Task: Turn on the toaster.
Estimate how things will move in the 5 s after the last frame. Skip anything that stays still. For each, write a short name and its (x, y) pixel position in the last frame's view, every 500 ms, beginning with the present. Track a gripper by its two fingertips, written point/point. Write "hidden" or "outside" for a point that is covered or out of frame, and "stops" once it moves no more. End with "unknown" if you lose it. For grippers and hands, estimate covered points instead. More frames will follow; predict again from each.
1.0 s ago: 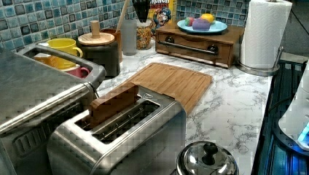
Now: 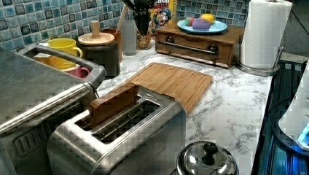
brown toast slice: (114, 108) (114, 108) (114, 108) (114, 108) (114, 108) (114, 109) (114, 113) (115, 115) (115, 114) (115, 115) (115, 116)
black robot gripper: (142, 35)/(145, 35) (150, 41)/(153, 41) (150, 56)/(154, 56) (162, 79)/(166, 79) (175, 87)/(180, 87) (169, 92)/(173, 92) (167, 100)/(171, 100) (168, 102)/(172, 102) (168, 101)/(172, 101) (167, 107)/(171, 107) (170, 118)/(174, 118)

